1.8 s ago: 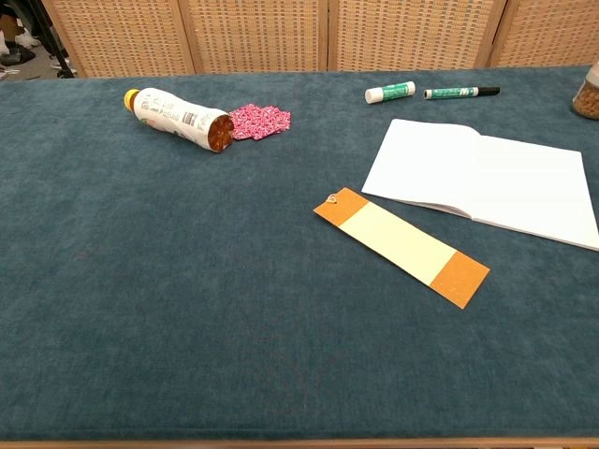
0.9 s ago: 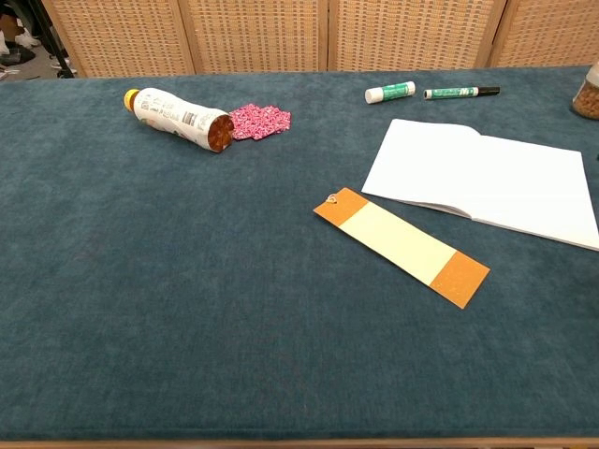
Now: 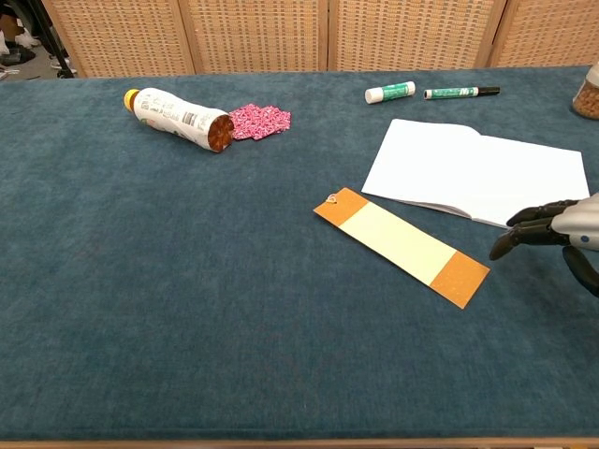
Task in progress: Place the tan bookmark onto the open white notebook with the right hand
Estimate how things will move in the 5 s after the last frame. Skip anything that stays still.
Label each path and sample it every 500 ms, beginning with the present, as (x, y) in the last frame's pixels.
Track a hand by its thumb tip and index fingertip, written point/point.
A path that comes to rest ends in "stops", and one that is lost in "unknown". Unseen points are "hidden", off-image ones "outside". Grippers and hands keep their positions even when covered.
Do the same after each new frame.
tan bookmark with tassel: (400, 242) (400, 242) (379, 248) (355, 253) (331, 255) (308, 254) (302, 253) (302, 253) (304, 254) (312, 259) (350, 255)
right robot hand: (566, 249)/(491, 258) (558, 264)/(491, 279) (519, 282)/(453, 299) (465, 295)/(401, 314) (404, 295)/(344, 314) (352, 281)/(295, 301) (310, 207)/(260, 226) (291, 172)/(256, 185) (303, 181)/(278, 190) (323, 197)/(299, 208) (386, 199)/(361, 210)

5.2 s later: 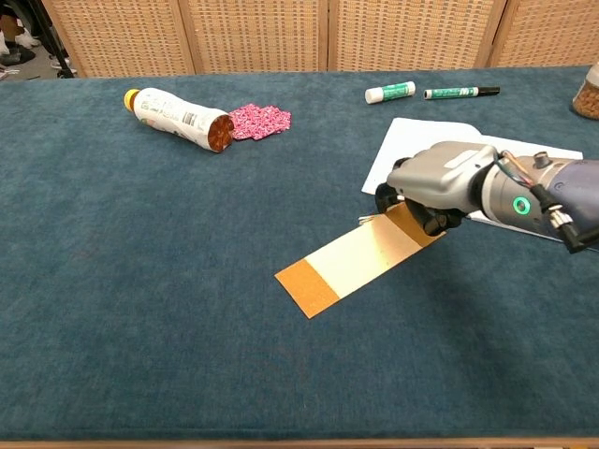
tan bookmark with tassel: (363, 254) (369, 275) (368, 276) (368, 277) (368, 277) (368, 277) (368, 277) (368, 277) (368, 264) (381, 161) (440, 73)
right robot hand: (407, 199)/(382, 211) (417, 231)/(377, 227) (417, 279)/(338, 224) (413, 305)/(326, 236) (406, 304)/(334, 249) (402, 304)/(334, 252) (400, 309)/(337, 259) (397, 309)/(337, 261) (392, 292)/(339, 250) (404, 186)/(351, 145) (456, 94)/(408, 63)

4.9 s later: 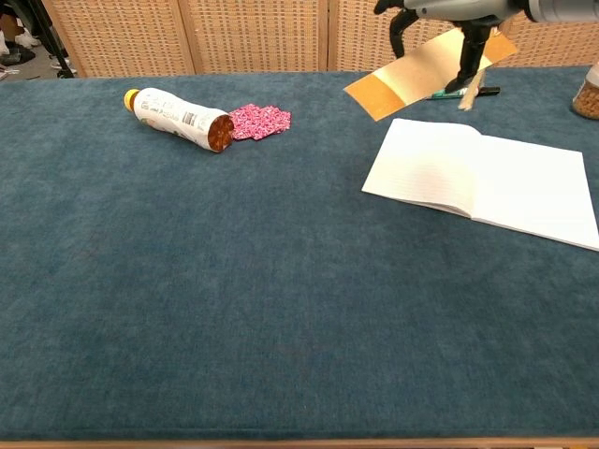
tan bookmark with tassel: (431, 68) (497, 105) (521, 134) (522, 152) (522, 166) (519, 173) (504, 177) stops
right robot hand: (447, 90)/(400, 57) (514, 121)/(464, 100) (543, 148)/(487, 134) (551, 162)/(491, 152) (553, 172)/(492, 165) (552, 179)/(491, 172) (528, 165)/(475, 167) (535, 142)/(471, 135) (542, 108)/(474, 118) (532, 111)/(469, 115) (541, 120)/(487, 122)

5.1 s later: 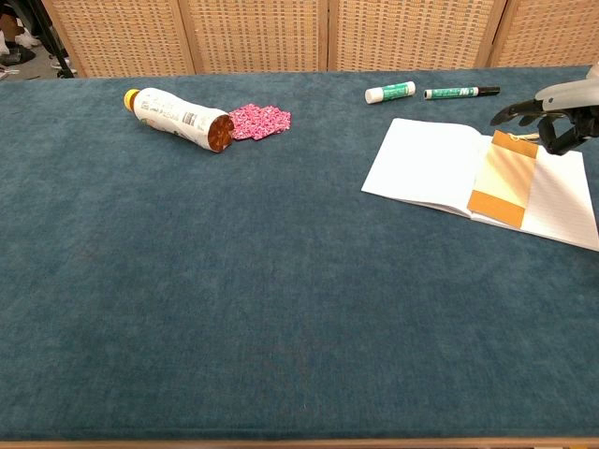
right robot hand: (544, 122)/(491, 123) (553, 137)/(502, 140) (555, 149)/(505, 151) (545, 156)/(496, 155) (540, 158)/(490, 155) (551, 158)/(498, 157) (552, 159)/(497, 158) (548, 155)/(494, 156) (544, 153)/(491, 154) (545, 148)/(491, 150) (530, 121)/(481, 101)

